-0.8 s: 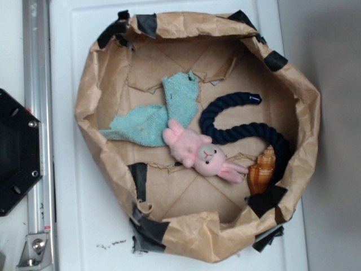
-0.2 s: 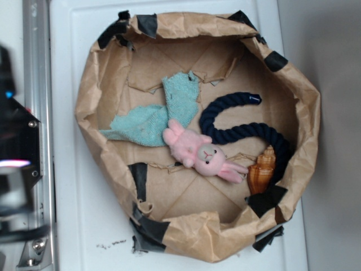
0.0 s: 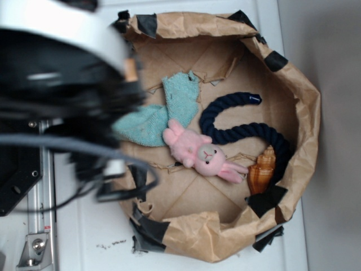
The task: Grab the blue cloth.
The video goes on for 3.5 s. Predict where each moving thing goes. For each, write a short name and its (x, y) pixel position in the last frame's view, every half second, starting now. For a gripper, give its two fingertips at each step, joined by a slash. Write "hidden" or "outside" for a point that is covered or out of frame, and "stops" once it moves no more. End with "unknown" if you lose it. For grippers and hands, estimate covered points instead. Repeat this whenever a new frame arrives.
pink plush bunny: (201, 153) (197, 158) (196, 159) (197, 157) (199, 153) (200, 149) (200, 153) (196, 170)
black robot gripper: (95, 172)/(110, 102) (150, 159)/(163, 96) (180, 149)/(193, 93) (172, 142)/(187, 91) (170, 134)/(183, 89) (171, 125)/(181, 97) (178, 118)/(184, 102) (193, 114)/(197, 104)

